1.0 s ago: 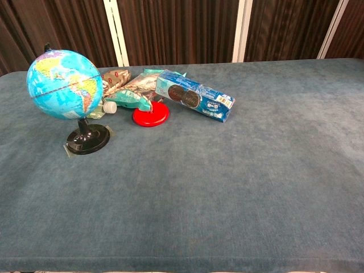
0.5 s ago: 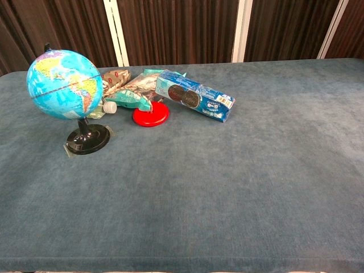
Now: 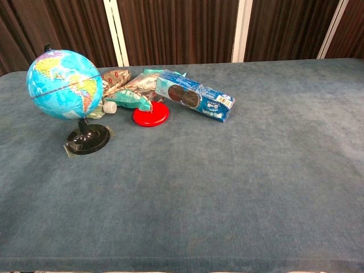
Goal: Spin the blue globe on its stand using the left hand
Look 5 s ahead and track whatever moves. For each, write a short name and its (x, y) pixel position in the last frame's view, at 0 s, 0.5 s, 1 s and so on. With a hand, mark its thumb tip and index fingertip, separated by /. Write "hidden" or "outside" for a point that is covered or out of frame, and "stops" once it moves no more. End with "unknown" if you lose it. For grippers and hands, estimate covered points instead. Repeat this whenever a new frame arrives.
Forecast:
blue globe: (65, 85) (65, 85) (65, 85) (65, 85) (67, 83) (69, 80) (71, 80) (72, 80) (65, 84) stops
left robot hand: outside (31, 75)/(19, 28) (52, 71)/(37, 31) (55, 73)/(38, 35) (50, 75)/(33, 38) (42, 80)/(26, 43) (36, 84)/(20, 48) (34, 85)/(17, 52) (13, 84)/(0, 50) outside (49, 69)/(33, 27)

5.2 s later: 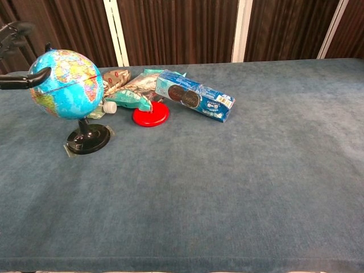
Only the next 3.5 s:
blue globe: (65, 84) (66, 83) (68, 80) (70, 79) (71, 79) (70, 80) (66, 84) (65, 84)
left robot hand: (49, 69)/(33, 27) (55, 74)/(40, 34) (48, 78)/(32, 39) (41, 80)/(23, 42) (37, 82)/(20, 43) (33, 84)/(15, 47) (19, 87)/(4, 52) outside

